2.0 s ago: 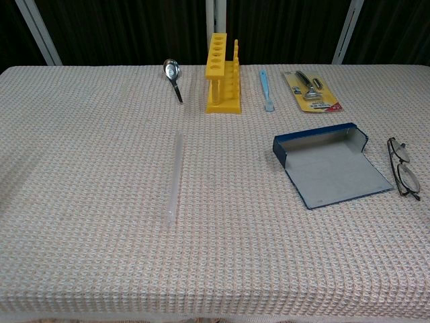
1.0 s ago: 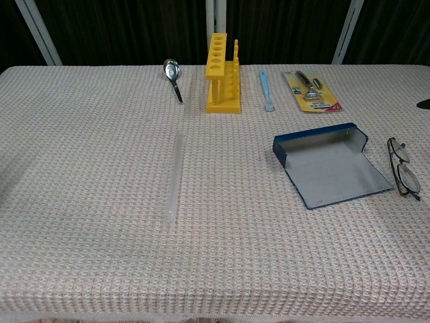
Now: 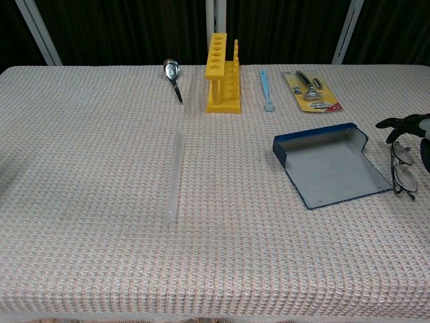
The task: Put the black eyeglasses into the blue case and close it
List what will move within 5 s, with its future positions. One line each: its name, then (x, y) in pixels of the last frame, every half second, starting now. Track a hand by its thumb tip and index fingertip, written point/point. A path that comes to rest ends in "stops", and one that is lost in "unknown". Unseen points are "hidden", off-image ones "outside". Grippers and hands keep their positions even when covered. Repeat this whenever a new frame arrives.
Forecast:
black eyeglasses: (403, 170) (404, 169) (404, 168) (404, 168) (404, 168) (404, 168) (404, 165) (402, 160) (374, 152) (336, 147) (323, 147)
five-fingered robot hand: (425, 144)/(387, 142) (429, 160)/(406, 149) outside (422, 161)/(407, 146) (415, 164)/(403, 152) (409, 168)/(401, 160) (405, 164)/(401, 159) (404, 157)/(400, 154) (376, 148)/(372, 146) (339, 143)/(336, 141) (326, 143)/(324, 141)

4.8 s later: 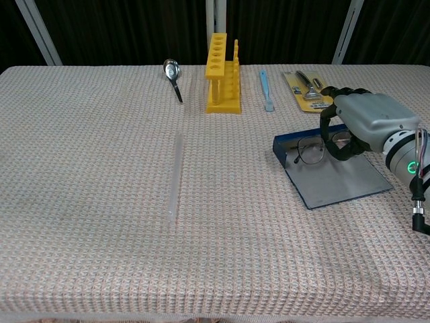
black eyeglasses: (325, 146) (321, 148) (320, 151) (319, 153) (319, 153) (309, 146) (300, 138) (300, 143) (339, 163) (356, 173) (342, 169)
blue glasses case: (330, 164) (330, 164) (330, 164) (330, 164) (330, 164) (319, 155) (307, 141) (305, 143) (348, 162) (363, 172) (346, 169)
five-fingered robot hand: (328, 143)/(325, 140) (324, 145)/(321, 142) (331, 150)/(331, 128) (345, 164)/(342, 123) (374, 203)/(349, 151) (351, 187)/(333, 146) (333, 165)/(318, 146) (330, 154)/(317, 143) (376, 152)/(363, 143) (385, 149)/(372, 145) (361, 144)/(348, 142)

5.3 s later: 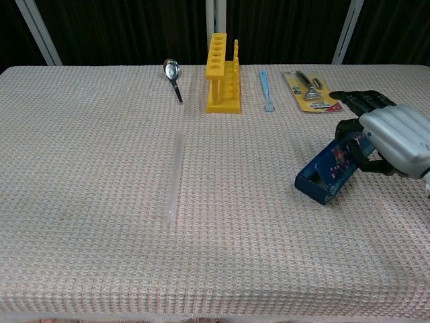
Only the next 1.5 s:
blue glasses case: (337, 166) (325, 163) stops
five-fingered robot hand: (350, 141)/(337, 139) (332, 138)/(328, 105) (334, 129)/(331, 79) outside

